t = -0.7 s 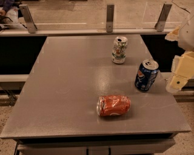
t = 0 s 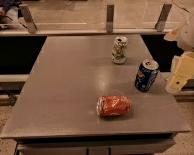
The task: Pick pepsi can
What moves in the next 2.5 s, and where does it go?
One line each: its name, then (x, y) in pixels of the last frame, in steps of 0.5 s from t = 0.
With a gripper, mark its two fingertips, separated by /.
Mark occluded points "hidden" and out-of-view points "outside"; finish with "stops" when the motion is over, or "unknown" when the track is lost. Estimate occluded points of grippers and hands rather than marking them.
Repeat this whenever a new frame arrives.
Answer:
robot gripper: (171, 90)/(166, 38) (160, 92)/(153, 46) (155, 93)/(148, 54) (152, 89)/(147, 64) (149, 85)/(147, 68) (149, 83)/(147, 68)

